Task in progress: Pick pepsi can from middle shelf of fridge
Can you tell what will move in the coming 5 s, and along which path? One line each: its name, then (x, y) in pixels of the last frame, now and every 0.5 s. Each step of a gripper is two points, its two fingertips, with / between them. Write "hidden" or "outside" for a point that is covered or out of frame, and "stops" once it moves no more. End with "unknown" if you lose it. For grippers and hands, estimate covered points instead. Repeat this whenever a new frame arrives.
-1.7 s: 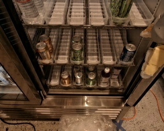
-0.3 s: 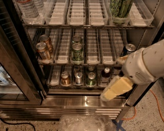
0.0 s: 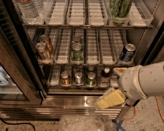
robot gripper: (96, 106)/(114, 69) (95, 103)/(114, 68) (94, 98)/(117, 67) (92, 94)/(120, 66) (94, 82)/(126, 61) (95, 81)/(128, 59) (95, 79)/(129, 59) (97, 77)/(132, 58) (101, 72)/(139, 57) (100, 73)/(135, 59) (100, 73)/(134, 61)

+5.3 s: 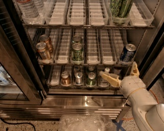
robot gripper: (100, 73)/(134, 62) (102, 73)/(136, 63) (106, 72)/(140, 64) (108, 71)/(142, 64) (109, 70)/(143, 63) (113, 67)/(138, 62) (115, 66)/(136, 61) (115, 65)/(137, 60) (116, 64)/(137, 59) (116, 63)/(138, 58) (115, 61)/(137, 56)

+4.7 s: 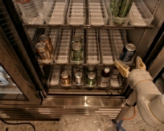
blue pepsi can: (128, 53) (128, 53) (128, 53) (128, 53) (128, 53) (127, 52) (127, 52) (127, 50) (125, 46) (122, 46) (121, 53)
robot gripper: (116, 62)/(138, 57) (115, 60)/(136, 56) (115, 58)/(135, 54) (114, 56)/(136, 53) (114, 54)/(136, 51) (117, 53)/(135, 51) (118, 52)/(134, 51) (119, 50)/(135, 48) (117, 47)/(133, 44) (114, 48)/(130, 43) (114, 56)/(129, 49)

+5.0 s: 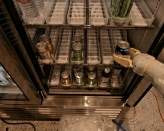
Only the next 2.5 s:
blue pepsi can: (121, 53) (119, 54) (117, 54) (116, 61) (116, 69) (115, 74)
robot gripper: (114, 56)/(129, 49) (111, 56)/(127, 50) (109, 57)/(125, 50) (107, 65)/(124, 55) (106, 74)/(125, 63) (105, 80)/(125, 67)

